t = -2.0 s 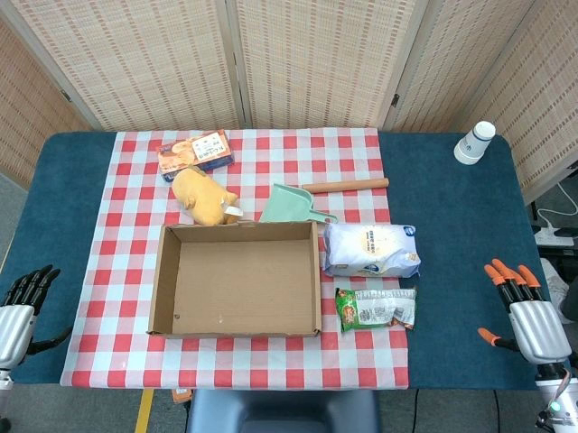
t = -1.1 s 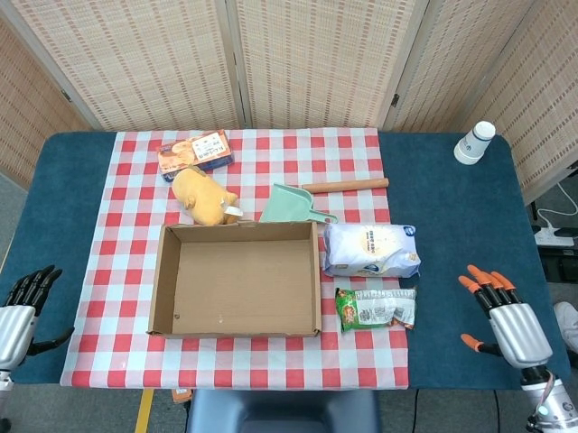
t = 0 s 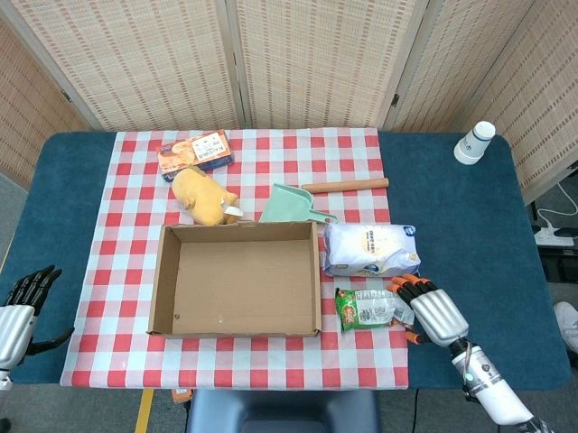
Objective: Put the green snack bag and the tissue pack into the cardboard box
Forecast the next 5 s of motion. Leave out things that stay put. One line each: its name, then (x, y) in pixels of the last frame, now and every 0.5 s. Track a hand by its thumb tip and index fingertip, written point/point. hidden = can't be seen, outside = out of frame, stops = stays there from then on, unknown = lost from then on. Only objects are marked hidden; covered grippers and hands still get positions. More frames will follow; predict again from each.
green snack bag: (376, 309) (376, 309) (376, 309) (376, 310) (377, 308) (378, 303) (370, 306) (349, 283) (266, 278) (272, 284) (272, 284)
right robot hand: (406, 335)/(387, 287) (396, 336)/(379, 291) (394, 333)/(378, 292) (391, 328)/(383, 298) (391, 320)/(391, 308) (395, 324)/(399, 312) (387, 332)/(395, 320) (370, 315)/(377, 301) (294, 302)/(287, 285) (281, 290)/(244, 240) (346, 277)/(312, 222)

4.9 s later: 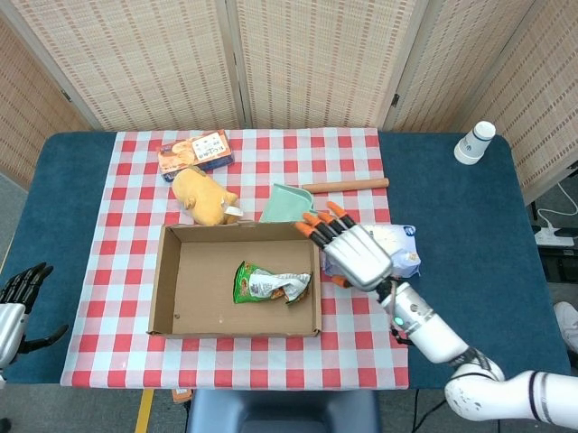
white and blue tissue pack: (371, 251) (371, 251) (371, 251) (371, 251) (371, 251) (371, 254) (379, 241) (352, 225) (279, 243) (240, 270) (218, 270)
right robot hand: (332, 279)/(296, 225) (400, 272)/(377, 212) (387, 270)/(369, 213) (378, 270)/(360, 215) (374, 271)/(355, 218) (372, 270)/(361, 228) (380, 260)/(370, 216) (363, 251)/(347, 198) (297, 270)/(274, 216) (256, 291)/(231, 244) (250, 292)/(219, 232)

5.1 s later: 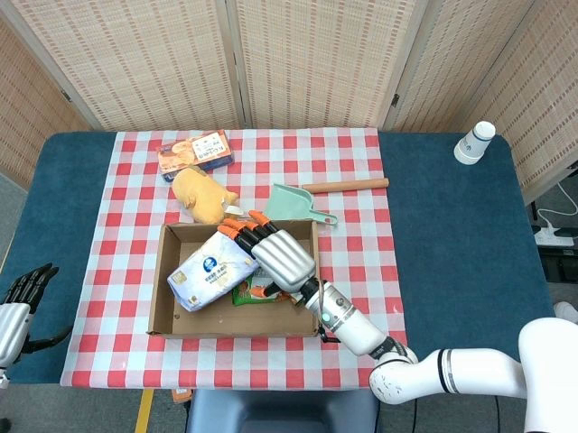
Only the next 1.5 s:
white and blue tissue pack: (215, 269) (224, 259) stops
right robot hand: (251, 290)/(219, 228) (296, 262)/(275, 194) (433, 279)/(431, 213) (497, 305)/(503, 241)

